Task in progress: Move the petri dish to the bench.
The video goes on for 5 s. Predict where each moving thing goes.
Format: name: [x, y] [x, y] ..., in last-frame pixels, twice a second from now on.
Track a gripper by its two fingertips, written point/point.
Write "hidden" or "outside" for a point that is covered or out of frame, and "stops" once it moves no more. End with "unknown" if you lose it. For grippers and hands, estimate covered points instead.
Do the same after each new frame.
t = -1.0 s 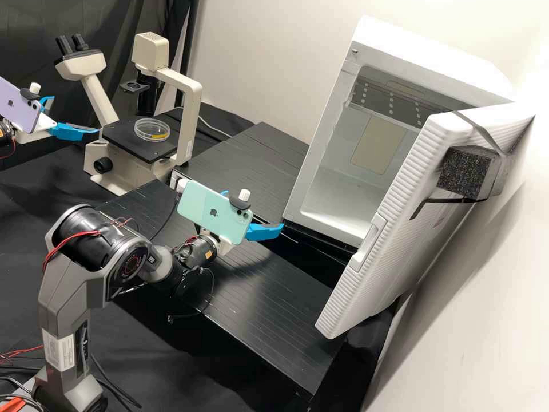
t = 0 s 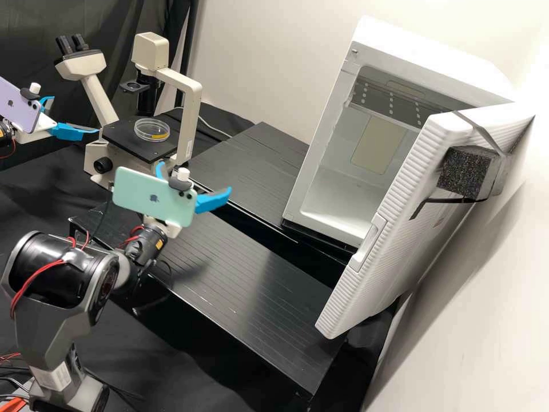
robot's right gripper: [230, 193]/[155, 164] [203, 145]/[125, 122] [175, 126]/[99, 111] [174, 128]/[102, 113] [175, 136]/[108, 120] [180, 141]/[116, 120] [182, 140]/[119, 123] [172, 137]/[131, 127] [168, 139]/[128, 128] stops

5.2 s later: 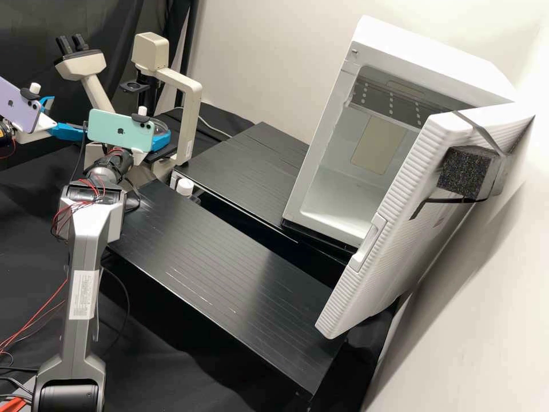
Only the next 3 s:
clear petri dish: [151, 131] [160, 136] [165, 139] [182, 181] [208, 228] [217, 247] [216, 250]
robot's right gripper: [167, 143]/[127, 132] [178, 136]/[135, 125] [185, 144]/[140, 130] [203, 182]/[157, 166] [229, 242]/[187, 222] [236, 261]/[194, 234] [240, 270]/[175, 228]

